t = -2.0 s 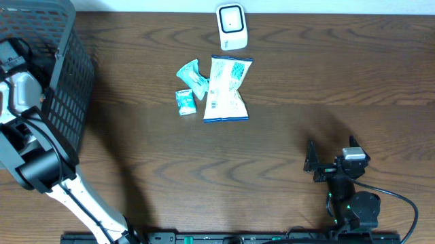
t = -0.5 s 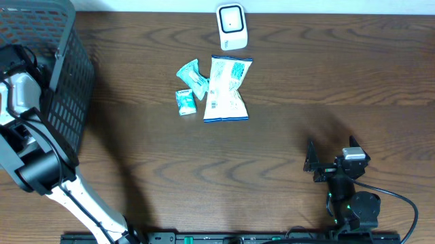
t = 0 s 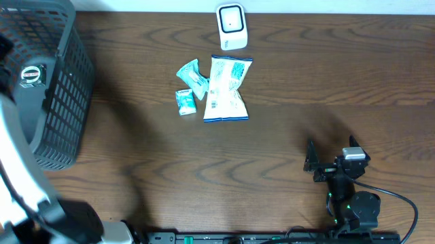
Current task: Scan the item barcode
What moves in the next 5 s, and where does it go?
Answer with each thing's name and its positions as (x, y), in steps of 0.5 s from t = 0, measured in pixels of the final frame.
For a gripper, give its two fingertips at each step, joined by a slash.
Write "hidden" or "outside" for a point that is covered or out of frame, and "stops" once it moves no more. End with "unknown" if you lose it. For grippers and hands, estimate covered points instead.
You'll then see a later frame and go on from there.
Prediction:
small orange packet: hidden (119, 12) hidden (169, 87) (178, 87) (183, 85) stops
robot's left gripper: outside (119, 14)/(122, 13) (171, 63)/(173, 64) (164, 84)/(166, 84) (181, 85)/(183, 85) (165, 69)/(192, 73) outside (5, 82)/(18, 54) (21, 89)/(35, 64) (18, 87)/(37, 65) (19, 80)/(49, 70)

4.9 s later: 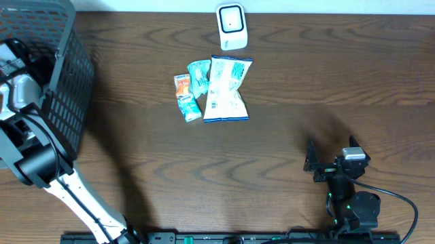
robot's left gripper: (19, 81)/(48, 69) (19, 76)/(49, 68) (24, 84)/(50, 77) (14, 72)/(44, 65) (23, 72)/(52, 66) (26, 81)/(52, 76) (21, 79)/(49, 72) (21, 74)/(50, 67) (31, 79)/(54, 74) (26, 77)/(57, 69) (36, 74)/(55, 69)

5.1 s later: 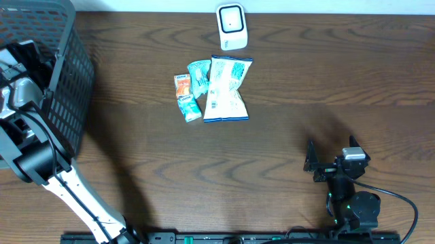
robot's left gripper: (37, 74)/(55, 70) (22, 78)/(40, 70) outside (45, 1)/outside (164, 30)/(183, 24) (233, 61)/(251, 60) (255, 77)/(273, 78) (251, 81)/(275, 81) (231, 46)/(257, 45) (127, 57)/(160, 51) (85, 85)/(116, 63)

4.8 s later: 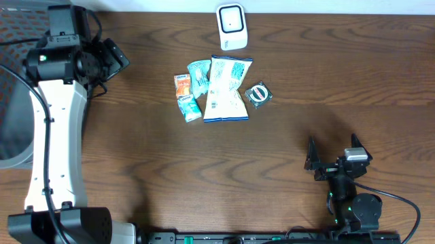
white and yellow snack bag: (227, 89) (227, 89) (227, 89) (227, 89) (227, 89) (227, 89) (227, 89) (228, 89) (230, 90) (229, 87) (230, 79)
dark square packet with round label: (259, 95) (259, 95) (259, 95) (259, 95) (259, 95) (259, 95) (259, 95) (263, 98) (274, 107) stops
robot's left gripper: (90, 79)/(120, 60) (84, 86)/(116, 64) stops
robot's right gripper: (311, 138)/(349, 135) (318, 132)/(359, 129) (326, 142)/(375, 128) (289, 61)/(325, 37) (245, 62)/(267, 52) (237, 72)/(244, 73) (228, 81)/(246, 85) (233, 84)/(251, 88) (233, 81)/(257, 85) (220, 87)/(244, 91) (232, 89)/(232, 89)

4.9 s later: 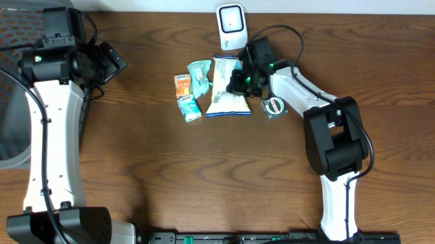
white and yellow snack bag: (229, 85) (233, 55) (226, 46) (227, 52) (253, 53) (277, 63) (295, 75) (302, 85) (300, 93) (298, 94) (291, 52)
robot's right gripper: (230, 89)/(230, 89) (240, 54)/(240, 54) (222, 51)/(222, 51) (223, 54)/(223, 54) (253, 58)/(253, 58) (321, 52)/(321, 52) (321, 90)/(329, 86) (261, 92)/(286, 80) (296, 76)/(328, 73) (294, 96)/(310, 95) (297, 62)/(299, 62)

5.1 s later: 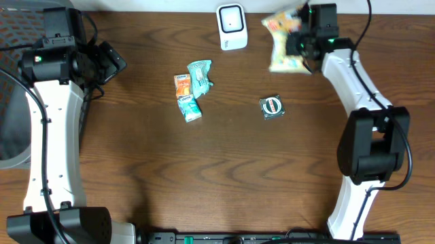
white and yellow snack bag: (289, 41) (230, 18) (294, 38) (358, 58) (421, 79) stops
dark square packet with round label: (272, 107) (272, 107) (272, 107) (272, 107) (272, 107) (272, 107) (272, 107) (272, 107) (279, 106) stops
robot's right gripper: (288, 38)/(291, 38) (235, 3)/(238, 3) (242, 8)/(244, 8) (368, 34)/(371, 35) (397, 61)/(433, 70) (302, 66)/(325, 72) (253, 103)/(282, 101) (263, 114)/(289, 115) (271, 103)/(296, 100) (264, 98)/(283, 102) (266, 113)/(266, 113)

